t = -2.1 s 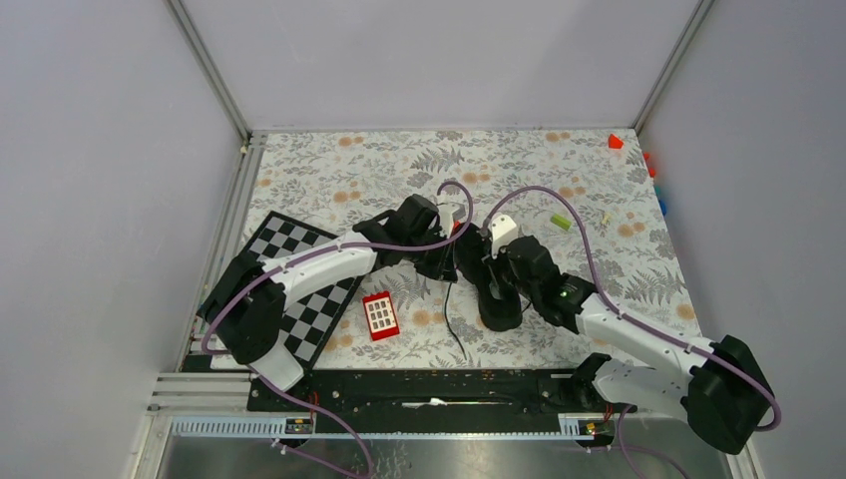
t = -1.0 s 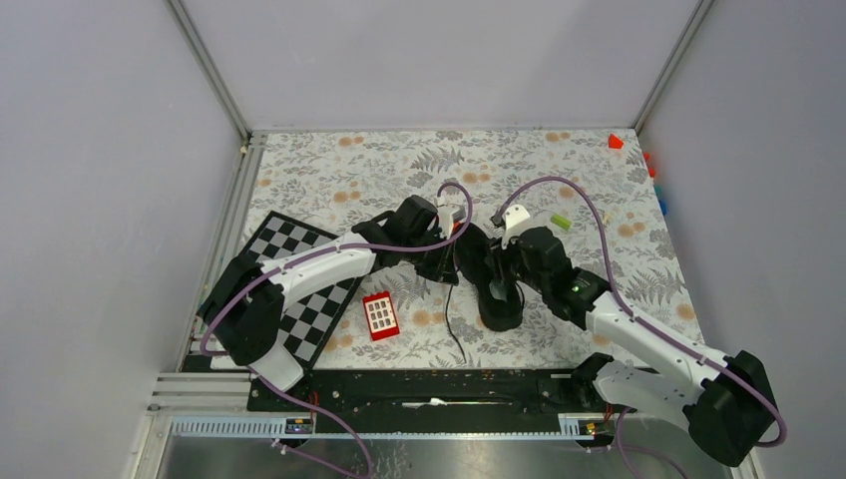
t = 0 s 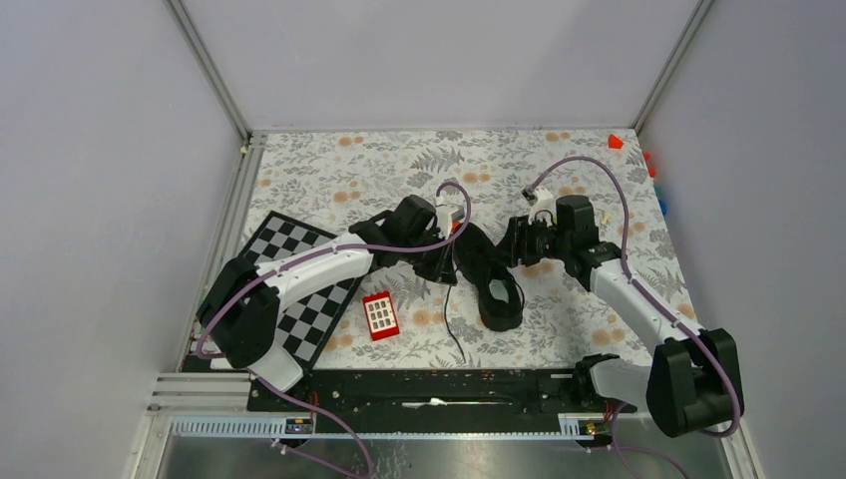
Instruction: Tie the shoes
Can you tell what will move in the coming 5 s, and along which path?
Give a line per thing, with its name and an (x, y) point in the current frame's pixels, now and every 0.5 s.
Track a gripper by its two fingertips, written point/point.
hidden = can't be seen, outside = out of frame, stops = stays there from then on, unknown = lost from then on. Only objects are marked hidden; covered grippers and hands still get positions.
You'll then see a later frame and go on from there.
robot's left gripper: (455, 281)/(456, 282) (455, 281)/(455, 282) (455, 281)/(455, 282) (455, 281)/(455, 282) (455, 281)/(455, 282) (455, 281)/(455, 282) (455, 281)/(456, 281) (474, 283)/(475, 283) stops
robot's right gripper: (489, 255)/(501, 251) (484, 257)/(493, 254) (484, 256)/(492, 254) (486, 258)/(492, 256) (482, 260)/(489, 256) (486, 260)/(486, 260) (495, 258)/(495, 258) (509, 253)/(512, 252) (505, 259)/(511, 258) (506, 253)/(506, 253) (506, 263)/(519, 258)

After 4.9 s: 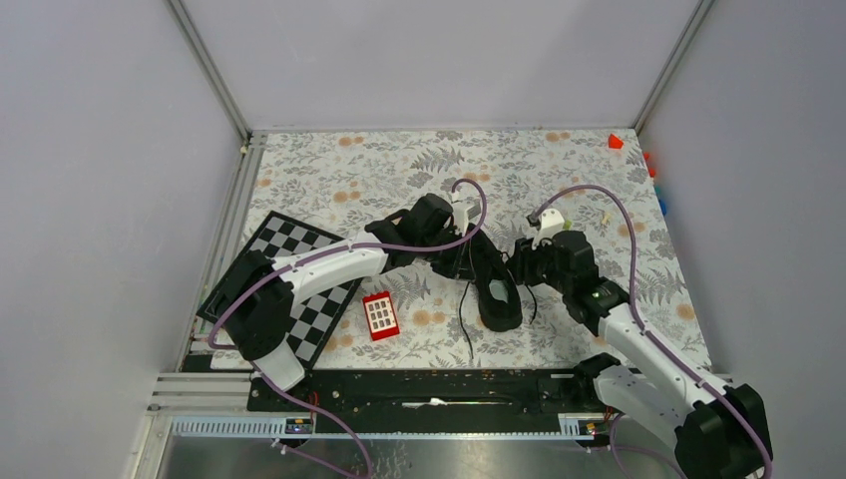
robot's left gripper: (474, 277)/(474, 277) (474, 277)/(474, 277) (474, 277)/(474, 277) (473, 276)/(474, 276) (472, 276)/(472, 277) (471, 273)/(472, 273) (473, 267)/(473, 267) (475, 262)/(475, 262) (475, 256)/(476, 256) (473, 259)/(474, 260) (468, 269)/(468, 269)
robot's right gripper: (506, 262)/(519, 258) (508, 261)/(508, 261) (500, 261)/(500, 261) (491, 253)/(491, 253) (488, 254)/(488, 254) (484, 254)/(484, 254) (485, 259)/(485, 259) (485, 259)/(485, 259) (486, 260)/(486, 260) (482, 260)/(482, 260) (471, 250)/(471, 250)

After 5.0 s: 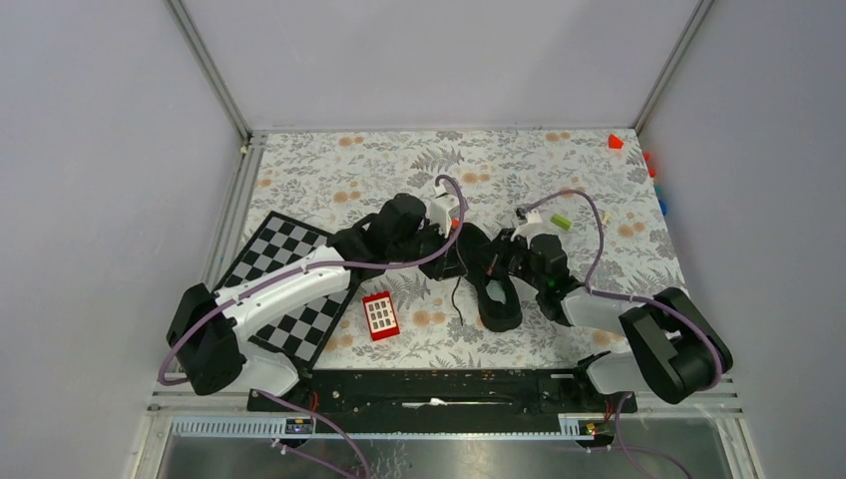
robot's left gripper: (466, 271)/(467, 271) (459, 281)/(459, 281) (457, 269)/(458, 269) (458, 258)/(458, 258) (461, 253)/(462, 253) (461, 254)/(461, 254) (460, 254)/(461, 254) (460, 254)/(461, 254) (460, 254)/(461, 254) (459, 252)/(460, 252) (446, 276)/(447, 276)
robot's right gripper: (470, 249)/(470, 249) (489, 238)/(489, 238) (495, 235)/(495, 235) (489, 254)/(489, 254) (481, 255)/(481, 255) (493, 248)/(493, 248) (490, 251)/(490, 251) (490, 247)/(490, 247) (485, 249)/(485, 249) stops

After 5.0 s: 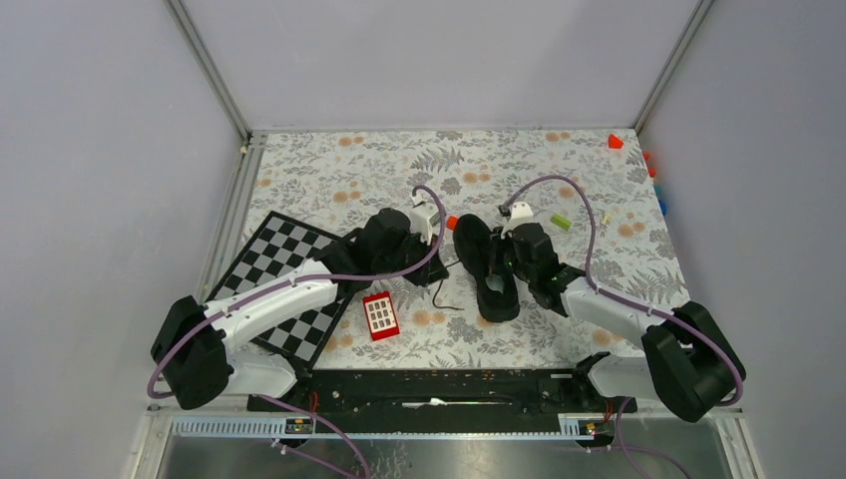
robot's left gripper: (448, 273)/(448, 274) (445, 291)/(446, 291) (446, 290)/(446, 290) (446, 289)/(447, 290) (446, 285)/(447, 286) (449, 272)/(450, 273) (450, 268)/(450, 268) stops
robot's right gripper: (482, 252)/(482, 252) (477, 244)/(477, 244) (474, 240)/(474, 240) (481, 225)/(481, 225) (494, 237)/(494, 237) (499, 249)/(499, 249) (493, 264)/(499, 262) (499, 269)/(513, 263) (504, 253)/(520, 252) (503, 286)/(516, 288) (501, 294)/(501, 294)

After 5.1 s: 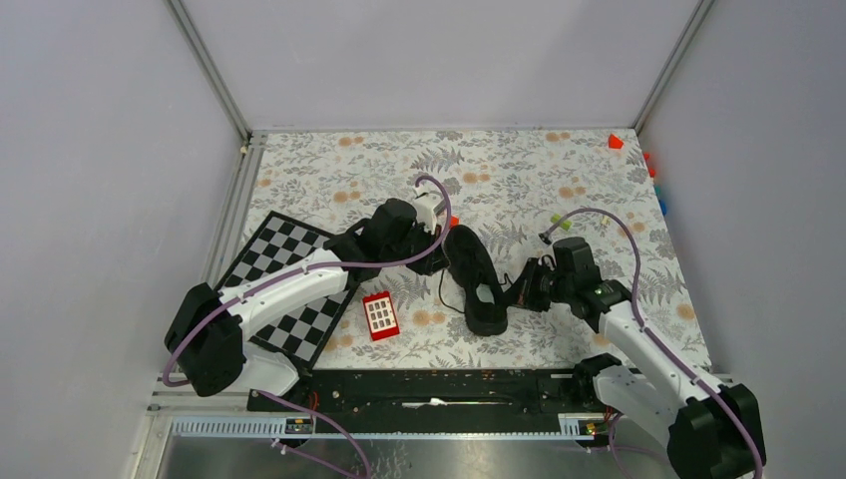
robot's left gripper: (448, 262)/(449, 263) (438, 263)/(438, 263) (433, 263)/(434, 263) (433, 263)/(433, 263) (433, 263)/(433, 264) (429, 273)/(429, 273) stops
robot's right gripper: (499, 299)/(499, 299) (483, 299)/(495, 303) (470, 271)/(482, 265) (463, 278)/(473, 269) (465, 267)/(465, 267) (483, 270)/(486, 269) (472, 260)/(487, 251) (461, 266)/(474, 253) (463, 261)/(463, 261) (472, 256)/(472, 256) (475, 241)/(475, 241)

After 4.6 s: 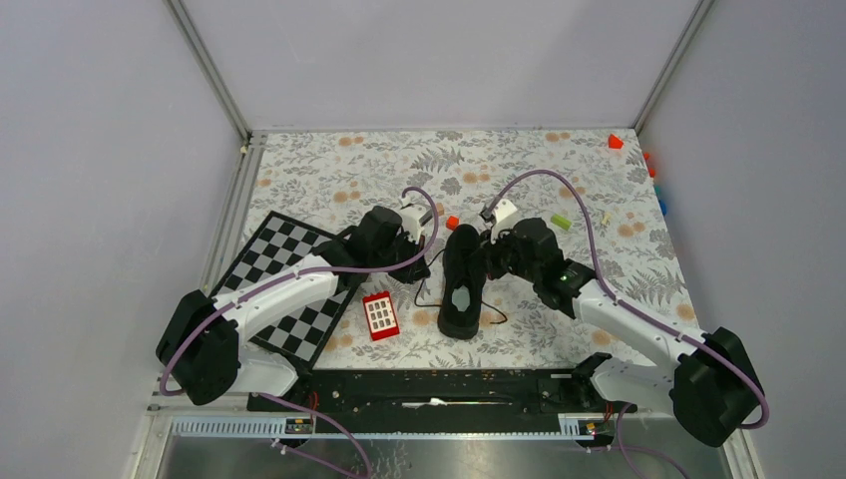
black lace-up shoe: (463, 282) (470, 271) (475, 265) stops
robot's right gripper: (473, 254)/(473, 254) (476, 236)/(476, 236) (485, 234)/(486, 234) (480, 258)/(499, 245) (487, 271)/(502, 255) (483, 264)/(498, 249) (482, 260)/(498, 246) (484, 266)/(500, 252) (481, 256)/(498, 242) (478, 250)/(495, 237) (474, 235)/(490, 226)

